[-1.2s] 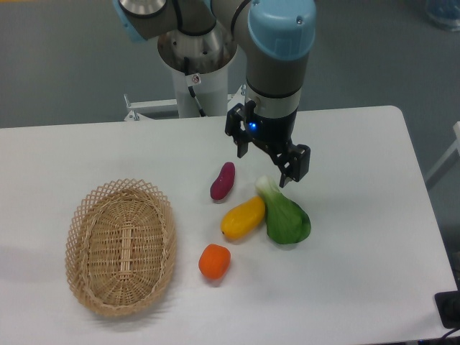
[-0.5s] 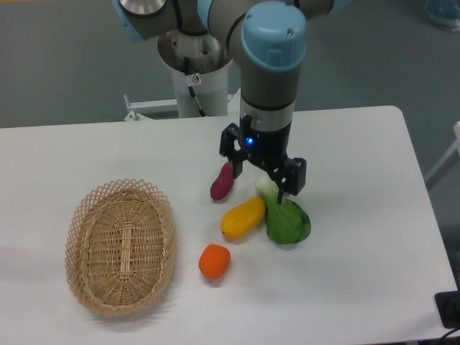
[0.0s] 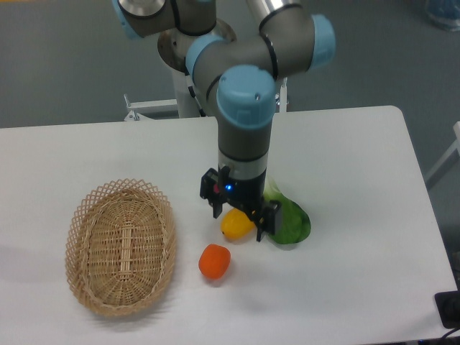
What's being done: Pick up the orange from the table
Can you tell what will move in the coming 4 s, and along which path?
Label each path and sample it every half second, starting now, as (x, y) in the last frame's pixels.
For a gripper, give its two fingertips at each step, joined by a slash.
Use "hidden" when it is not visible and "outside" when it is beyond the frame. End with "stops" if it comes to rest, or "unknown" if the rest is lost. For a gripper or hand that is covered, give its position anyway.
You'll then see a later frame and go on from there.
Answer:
orange fruit: (214, 262) (214, 262) (214, 262) (214, 262) (214, 262) (214, 262) (219, 263) (231, 250) (245, 218)
gripper: (256, 240)/(216, 219) (245, 251)/(215, 224) (234, 260)/(206, 234) (232, 267)/(202, 243) (227, 268)/(198, 244) (224, 264)/(207, 250) (223, 264)/(210, 253) (247, 256)/(231, 244) (254, 221)/(238, 206)

